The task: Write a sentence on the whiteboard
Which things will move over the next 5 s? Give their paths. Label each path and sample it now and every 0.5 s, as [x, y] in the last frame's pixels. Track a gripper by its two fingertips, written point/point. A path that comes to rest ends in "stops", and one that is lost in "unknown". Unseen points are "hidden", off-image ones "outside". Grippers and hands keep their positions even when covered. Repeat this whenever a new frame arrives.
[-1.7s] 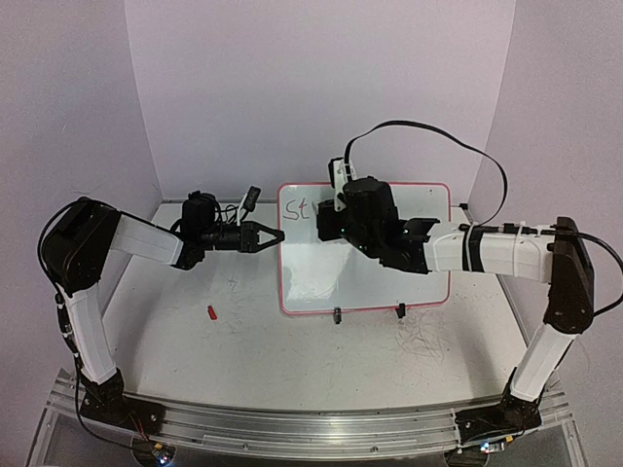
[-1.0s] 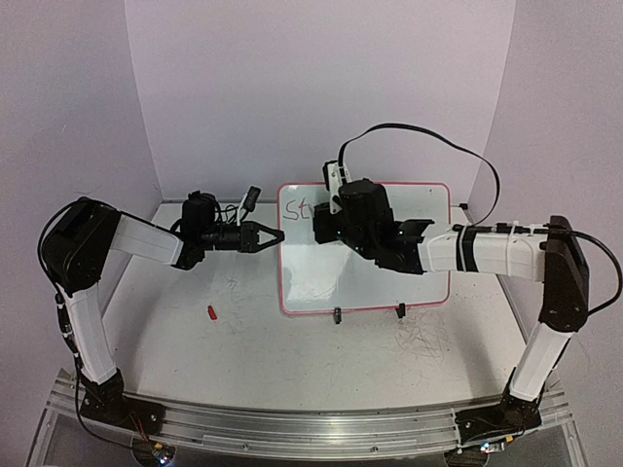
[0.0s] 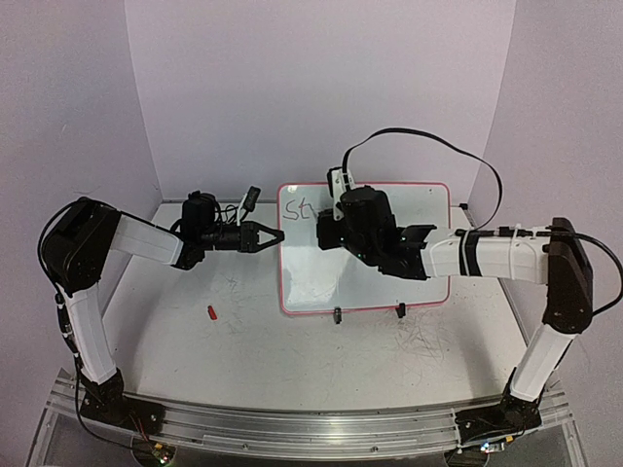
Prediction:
red marker: [321, 220] [321, 225] [321, 223] [319, 218] [330, 213] [359, 205] [357, 212] [358, 210] [349, 212] [339, 214] [335, 214]
left gripper: [284, 233]/[284, 238] [284, 233]/[284, 238] [284, 233]/[284, 238] [284, 233]/[284, 238] [284, 232]/[282, 238] [282, 223]/[276, 233] [279, 204]/[271, 217] [285, 202]/[277, 213] [286, 206]/[277, 217] [287, 212]/[281, 219] [287, 212]/[284, 217]
right gripper: [317, 219]/[321, 213] [317, 224]/[321, 219] [317, 222]/[321, 216] [315, 217]/[319, 211] [326, 212]/[330, 207] [355, 205]/[359, 201] [354, 213]/[357, 208] [354, 211]/[358, 207] [345, 213]/[349, 208] [335, 214]/[339, 209] [331, 214]/[335, 209]

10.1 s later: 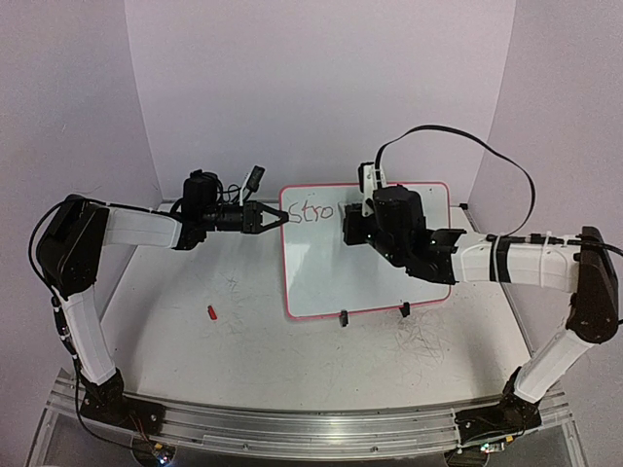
red marker: [348, 213] [345, 215] [344, 218] [343, 222] [343, 226] [344, 221] [347, 216] [350, 218] [352, 223] [354, 226] [360, 225]
right gripper: [344, 212]/[348, 206] [341, 214]/[345, 209] [340, 218]/[344, 212] [340, 221]/[343, 215] [339, 225]/[343, 219] [340, 220]/[344, 214] [344, 215]/[347, 209] [346, 217]/[350, 211] [348, 222]/[352, 216] [350, 226]/[354, 220] [356, 224]/[360, 218]

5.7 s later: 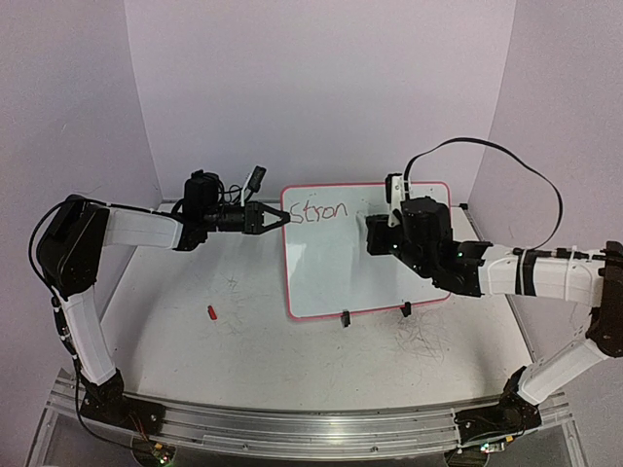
red marker: [369, 222] [366, 222] [368, 219] [366, 218] [363, 215] [360, 214] [359, 221] [362, 220] [362, 216] [360, 225] [358, 237]
right gripper: [365, 222]/[369, 216] [362, 222]/[366, 216] [364, 219]/[368, 213] [362, 218]/[366, 212] [359, 215]/[363, 209] [356, 214]/[360, 208] [355, 221]/[359, 215] [358, 219]/[362, 213] [358, 215]/[362, 209] [356, 224]/[360, 218] [354, 236]/[358, 230]

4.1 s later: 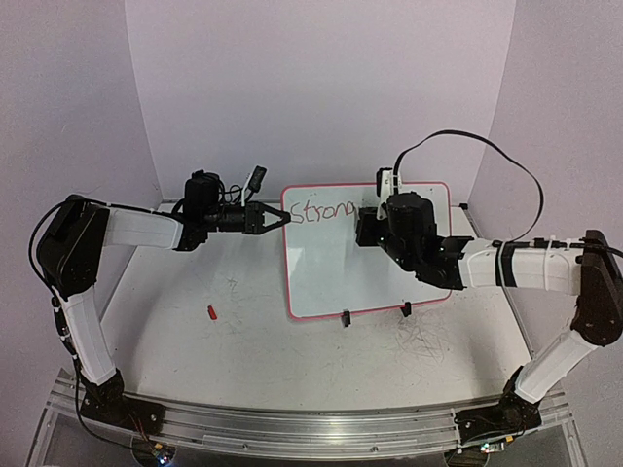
red marker: [361, 215] [360, 228] [357, 238] [364, 225] [368, 220] [371, 218] [372, 215] [369, 214] [369, 221] [374, 225] [381, 217]
right gripper: [357, 214]/[361, 208] [356, 227]/[360, 222] [353, 237]/[357, 232] [360, 224]/[364, 219] [364, 219]/[368, 213] [368, 217]/[372, 211] [369, 215]/[373, 209] [365, 213]/[369, 207] [365, 220]/[369, 214] [370, 224]/[374, 218] [377, 216]/[381, 210]

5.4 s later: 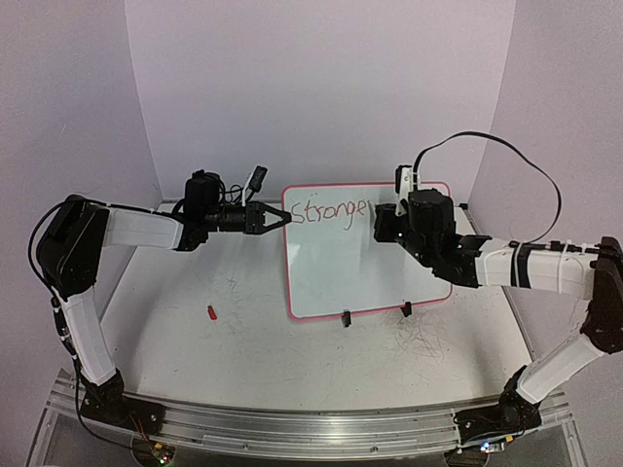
red marker: [378, 211] [378, 210] [381, 216] [381, 223] [380, 222] [381, 216] [397, 208] [412, 206] [408, 214] [405, 214] [398, 218]
right gripper: [375, 210]/[379, 204] [375, 209]/[379, 203] [377, 215]/[381, 209] [377, 222]/[381, 216] [376, 221]/[380, 215] [377, 215]/[381, 209] [393, 208]/[397, 202] [408, 207]/[412, 201] [404, 214]/[408, 209] [401, 215]/[405, 209] [394, 218]/[398, 212]

